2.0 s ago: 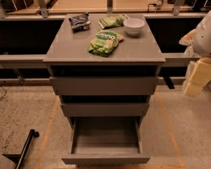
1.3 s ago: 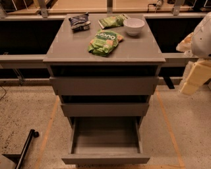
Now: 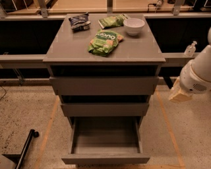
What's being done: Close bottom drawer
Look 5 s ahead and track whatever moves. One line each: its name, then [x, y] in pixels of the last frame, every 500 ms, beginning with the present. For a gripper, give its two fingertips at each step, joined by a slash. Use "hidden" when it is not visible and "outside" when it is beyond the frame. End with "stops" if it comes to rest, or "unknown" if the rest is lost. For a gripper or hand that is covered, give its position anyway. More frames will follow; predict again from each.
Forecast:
robot gripper with yellow fingers: [171, 92]/[169, 99] [166, 98]/[164, 106] [162, 109]/[160, 116] [159, 120]/[157, 127] [157, 126]/[155, 133] [153, 130]/[151, 136] [144, 136]/[142, 141] [140, 141]/[138, 146] [137, 144]/[135, 148] [134, 148]/[133, 152] [132, 151]/[131, 155]

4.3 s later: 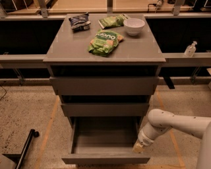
gray bottom drawer: [106, 139] [106, 139] [106, 139] [106, 139] [106, 139] [106, 139] [106, 136] [106, 130] [105, 126] [105, 119] [105, 118]
robot gripper with yellow fingers: [135, 147]/[133, 151] [133, 150]/[132, 154] [131, 153]/[130, 157] [130, 156]/[130, 160] [130, 159]/[130, 163] [130, 161]/[131, 165] [130, 159]/[131, 163] [130, 154]/[130, 158] [129, 150]/[129, 153] [125, 144]/[126, 147] [124, 142]/[125, 145]

